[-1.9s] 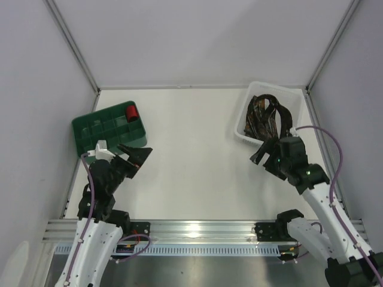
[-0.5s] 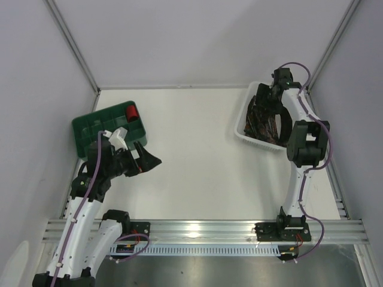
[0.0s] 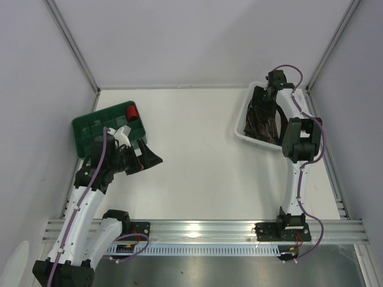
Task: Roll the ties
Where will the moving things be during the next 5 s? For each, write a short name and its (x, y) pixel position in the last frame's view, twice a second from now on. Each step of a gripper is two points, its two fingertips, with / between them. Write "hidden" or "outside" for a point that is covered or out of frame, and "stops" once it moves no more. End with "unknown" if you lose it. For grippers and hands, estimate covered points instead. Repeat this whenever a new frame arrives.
dark brown floral tie: (272, 120) (272, 120) (272, 120) (272, 120) (274, 117) (273, 110) (250, 97) (227, 115) (229, 176) (212, 179) (211, 179)
robot's left gripper: (146, 165)/(161, 159) (147, 166)/(161, 160) (147, 165)/(162, 159) (147, 164)/(162, 158) (147, 164)/(162, 158) (146, 159)/(161, 154) (145, 156)/(159, 152) (142, 152)/(156, 148) (132, 162)/(147, 160) (132, 174)/(147, 170) (149, 178)/(163, 173)
robot's right gripper: (250, 111)/(262, 115) (254, 113)/(271, 119) (254, 124)/(269, 129) (255, 123)/(266, 126) (262, 118)/(262, 118) (275, 83)/(275, 83) (255, 59)/(255, 59) (249, 70)/(249, 70) (198, 142)/(198, 142) (184, 164)/(190, 168) (193, 145)/(211, 151)

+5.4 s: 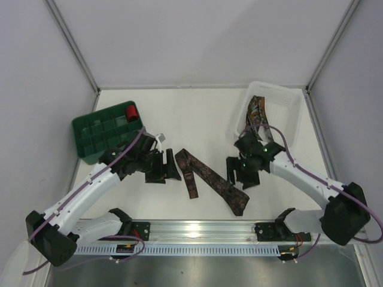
dark brown floral tie: (211, 179) (211, 179) (211, 179) (211, 179) (211, 179) (211, 179) (211, 179) (211, 165) (211, 174) (215, 183) (219, 187)
robot's left gripper: (166, 181)/(180, 178) (183, 198)/(199, 201) (188, 195)/(201, 199) (192, 194)/(201, 202) (192, 190)/(198, 197) (193, 191)/(197, 198) (194, 195)/(194, 195) (181, 157)/(181, 157) (151, 174)/(151, 174) (140, 185)/(140, 185) (139, 190)/(141, 190)
robot's right gripper: (227, 187)/(242, 188) (236, 207)/(254, 213) (233, 203)/(248, 212) (234, 201)/(247, 210) (233, 200)/(246, 209) (232, 199)/(244, 209) (234, 203)/(241, 208) (249, 177)/(249, 177) (281, 179)/(281, 180) (287, 185)/(287, 185) (277, 164)/(292, 172)

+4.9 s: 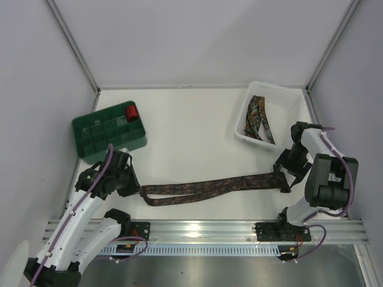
robot's left gripper: (140, 190)/(141, 190) (138, 190)/(141, 189) (130, 192)/(142, 187) (147, 184)/(148, 183) (161, 184)/(162, 184) (163, 188)/(163, 188) (163, 190)/(163, 190) (163, 190)/(163, 190) (163, 190)/(163, 190) (162, 188)/(163, 187) (152, 179)/(159, 175)
robot's right gripper: (277, 178)/(291, 186) (273, 172)/(282, 178) (270, 175)/(275, 179) (278, 176)/(281, 179) (279, 175)/(286, 182) (273, 181)/(279, 188) (273, 182)/(277, 188) (275, 184)/(277, 187) (280, 177)/(280, 177) (282, 170)/(282, 170) (280, 176)/(283, 179)

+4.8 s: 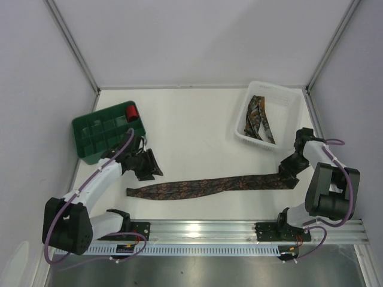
dark brown floral tie: (215, 186) (215, 186) (221, 185) (228, 185) stops
robot's left gripper: (154, 178)/(162, 174) (144, 178)/(153, 174) (146, 180)/(155, 175) (155, 179)/(157, 178) (149, 189)/(149, 189) (143, 194)/(143, 194) (143, 190)/(143, 190) (142, 188)/(142, 188) stops
robot's right gripper: (280, 176)/(282, 178) (266, 166)/(276, 174) (262, 176)/(269, 183) (279, 173)/(287, 180) (228, 161)/(237, 165) (192, 182)/(205, 180) (188, 191)/(196, 186) (190, 198)/(195, 193) (192, 194)/(196, 191) (194, 192)/(194, 192) (189, 188)/(193, 186)

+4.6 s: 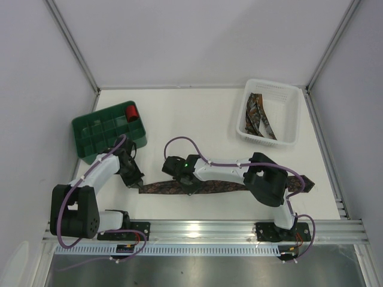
dark brown floral tie: (230, 185) (231, 185) (232, 185) (234, 184) (237, 183) (238, 183) stops
robot's left gripper: (142, 187)/(142, 187) (142, 186)/(142, 186) (142, 185)/(142, 185) (142, 185)/(142, 185) (144, 183)/(144, 183) (151, 185)/(151, 185) (152, 187)/(152, 187) (151, 191)/(151, 191) (151, 190)/(151, 190) (149, 186)/(149, 186) (141, 178)/(151, 172)
robot's right gripper: (194, 191)/(194, 191) (189, 190)/(195, 186) (194, 191)/(194, 191) (192, 183)/(192, 183) (195, 180)/(195, 180) (193, 183)/(199, 178) (206, 178)/(212, 176) (213, 185)/(217, 184) (218, 184)/(222, 184) (223, 184)/(228, 183) (202, 174)/(206, 173)

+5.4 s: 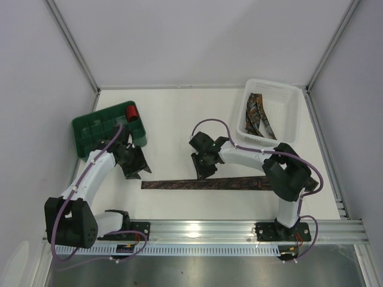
dark brown floral tie: (240, 183) (254, 185) (257, 185) stops
robot's left gripper: (140, 177)/(150, 172) (149, 173)/(158, 169) (158, 179)/(161, 177) (155, 185)/(160, 182) (156, 185)/(160, 183) (158, 187)/(162, 185) (161, 186)/(161, 186) stops
robot's right gripper: (199, 179)/(203, 178) (217, 181)/(221, 180) (202, 171)/(207, 170) (186, 177)/(189, 177) (184, 178)/(187, 178) (181, 178)/(184, 178) (179, 184)/(181, 184) (182, 186)/(186, 185) (192, 186)/(197, 184) (195, 184)/(195, 184) (195, 177)/(195, 177)

